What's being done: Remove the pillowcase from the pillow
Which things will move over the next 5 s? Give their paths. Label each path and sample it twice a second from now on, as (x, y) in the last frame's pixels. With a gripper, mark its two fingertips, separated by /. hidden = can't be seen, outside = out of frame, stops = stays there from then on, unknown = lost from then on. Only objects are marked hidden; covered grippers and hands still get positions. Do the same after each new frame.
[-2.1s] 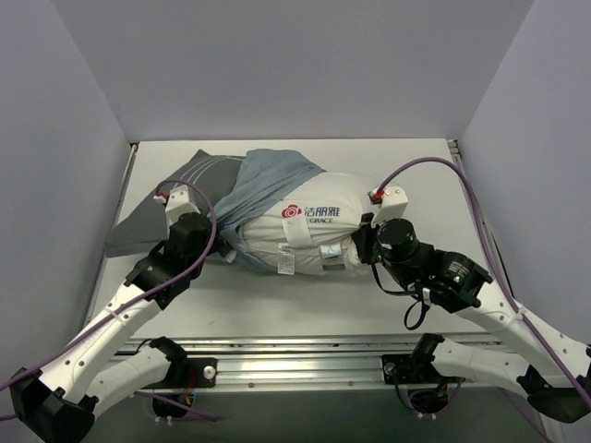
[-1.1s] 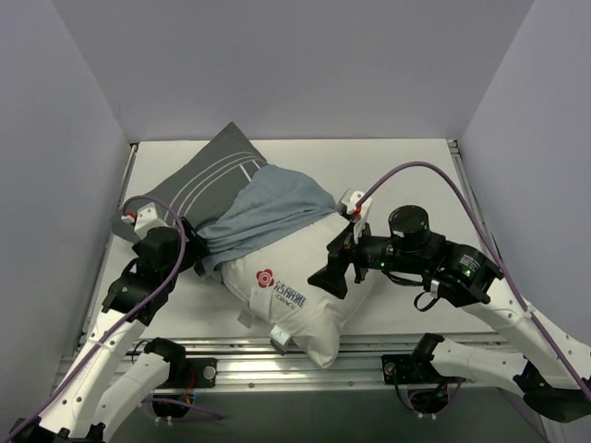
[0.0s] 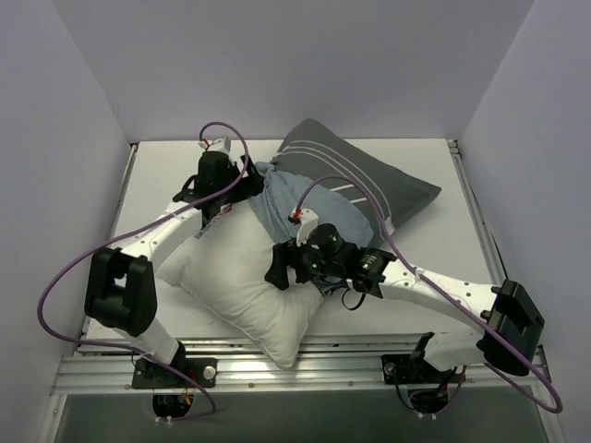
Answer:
white pillow: (277, 249) (280, 220) (275, 208) (275, 208) (274, 209) (273, 208) (270, 209) (271, 226) (273, 246) (273, 252) (273, 257)
grey and blue pillowcase: (340, 195) (355, 183) (353, 184) (352, 183) (351, 182) (352, 182) (354, 182) (355, 190) (358, 203) stops
robot's left gripper: (241, 192)/(265, 183) (211, 194)/(240, 191) (235, 231)/(264, 245) (253, 240)/(281, 257) (266, 252)/(266, 252) (263, 251)/(263, 251) (243, 239)/(243, 239) (215, 237)/(215, 237) (213, 236)/(242, 243) (255, 200)/(282, 207) (276, 218)/(276, 218)
robot's right gripper: (267, 276)/(291, 263) (263, 229)/(289, 221) (271, 192)/(305, 185) (312, 212)/(348, 208) (300, 224)/(334, 220) (298, 238)/(313, 235) (349, 205)/(351, 206) (378, 194)/(380, 195) (367, 193)/(399, 199) (321, 185)/(354, 179) (292, 192)/(323, 178)

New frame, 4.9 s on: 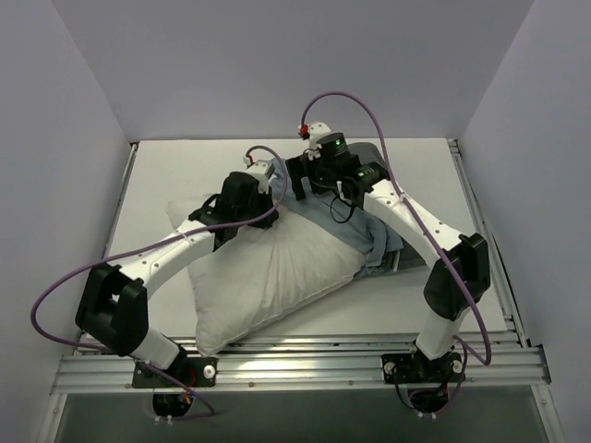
white pillow: (273, 256) (272, 266) (272, 274) (270, 272) (267, 269) (263, 268) (256, 258) (234, 223) (235, 221) (231, 212) (224, 208)
grey and blue pillowcase: (359, 207) (371, 212) (388, 230) (393, 227) (391, 228) (388, 231) (376, 216) (337, 164) (337, 165) (334, 159) (332, 155)
robot's left gripper: (277, 218)/(277, 218) (270, 222)/(270, 222) (257, 233)/(257, 233) (232, 230)/(232, 230) (238, 214)/(252, 215) (295, 250)/(318, 279) (299, 244)/(321, 267) (307, 230)/(328, 256) (297, 236)/(309, 258) (290, 225)/(290, 225) (282, 214)/(282, 214)
robot's right gripper: (294, 189)/(325, 175) (316, 184)/(318, 183) (381, 176)/(384, 177) (397, 175)/(400, 176) (364, 158)/(390, 163) (384, 164)/(420, 176) (381, 188)/(416, 200) (380, 196)/(415, 206) (374, 201)/(408, 212) (366, 204)/(398, 213) (341, 210)/(372, 213)

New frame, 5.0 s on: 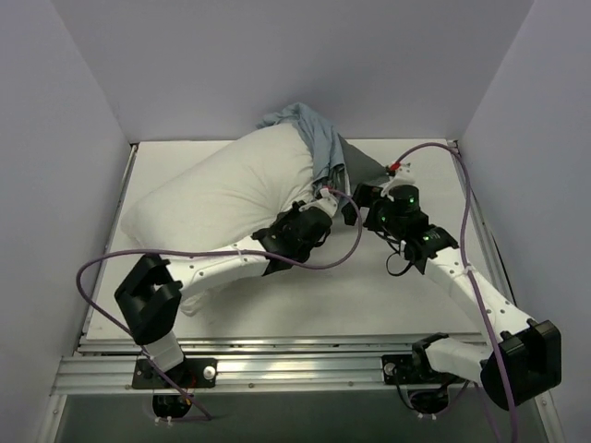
white pillow: (224, 208) (220, 214) (208, 220) (185, 222) (172, 206) (169, 204) (183, 219) (168, 230) (153, 241) stops
grey and blue pillowcase: (331, 154) (337, 164) (354, 175) (388, 186) (415, 138) (417, 133) (372, 188) (375, 198) (378, 208) stops
robot's left gripper: (283, 215)/(283, 215) (274, 218)/(274, 218) (240, 208)/(240, 208) (169, 212)/(169, 212) (166, 174)/(166, 174) (166, 125)/(166, 125) (155, 174)/(160, 174) (101, 198)/(145, 188) (35, 201)/(88, 186) outside/(47, 217) (9, 231)/(64, 213)
robot's right gripper: (343, 209)/(375, 212) (312, 199)/(343, 197) (361, 185)/(364, 186) (442, 160)/(445, 162) (448, 83)/(451, 85) (415, 71)/(418, 72) (379, 209)/(382, 210) (384, 202)/(414, 219) (466, 157)/(511, 177) (522, 178)/(577, 202) (514, 180)/(570, 203)

